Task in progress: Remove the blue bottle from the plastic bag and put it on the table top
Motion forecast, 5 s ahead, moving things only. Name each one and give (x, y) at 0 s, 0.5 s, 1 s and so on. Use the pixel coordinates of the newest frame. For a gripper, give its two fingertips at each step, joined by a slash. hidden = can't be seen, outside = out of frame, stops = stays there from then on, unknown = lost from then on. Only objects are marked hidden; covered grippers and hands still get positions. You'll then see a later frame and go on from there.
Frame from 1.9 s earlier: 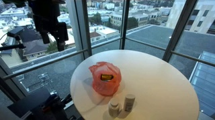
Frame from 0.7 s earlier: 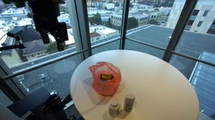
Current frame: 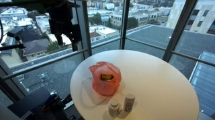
gripper: (74, 52)/(61, 46) (90, 50)/(77, 45) (100, 57)/(90, 51) (104, 58)/(93, 53) (108, 65)/(98, 59) (109, 71)/(100, 64) (111, 73)/(103, 67) (112, 74)/(103, 68) (111, 74)/(103, 67) (110, 73)/(104, 65) (110, 73)/(104, 65)

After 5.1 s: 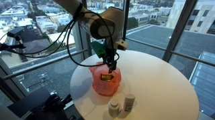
gripper: (110, 73)/(104, 65) (111, 76)/(105, 68) (110, 78)/(104, 70) (109, 79)/(104, 71) (108, 78)/(103, 70) (107, 78)/(102, 70) (108, 79)/(103, 71) (109, 81)/(105, 72) (109, 81)/(106, 72) (110, 82)/(107, 72) (111, 83)/(109, 73)

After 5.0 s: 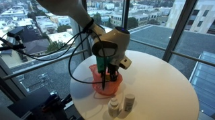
gripper: (111, 83)/(109, 73) (111, 85)/(109, 74) (109, 87)/(107, 76) (109, 88)/(107, 78) (108, 89)/(106, 78) (109, 89)/(106, 79) (109, 90)/(106, 79) (109, 91)/(106, 80) stops

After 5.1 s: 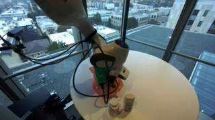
gripper: (109, 92)/(106, 81) (109, 92)/(105, 81) (108, 92)/(105, 82) (108, 91)/(106, 83) (108, 91)/(106, 83) (109, 89)/(106, 82) (110, 84)/(106, 77) (112, 79)/(108, 72) (109, 74)/(104, 67) (107, 72)/(101, 65) (106, 72)/(101, 65)

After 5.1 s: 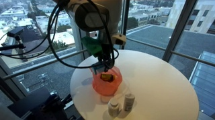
blue bottle: (99, 68) (91, 63) (86, 60) (83, 64) (83, 70) (84, 74) stops
gripper: (105, 72)/(100, 65) (98, 66)/(92, 61) (93, 63)/(87, 60) (89, 66)/(83, 63) (88, 73)/(83, 70) (89, 76)/(83, 73) (92, 72)/(84, 68) (95, 64)/(87, 60) (101, 59)/(93, 54) (101, 57)/(94, 52) (99, 53)/(93, 48)

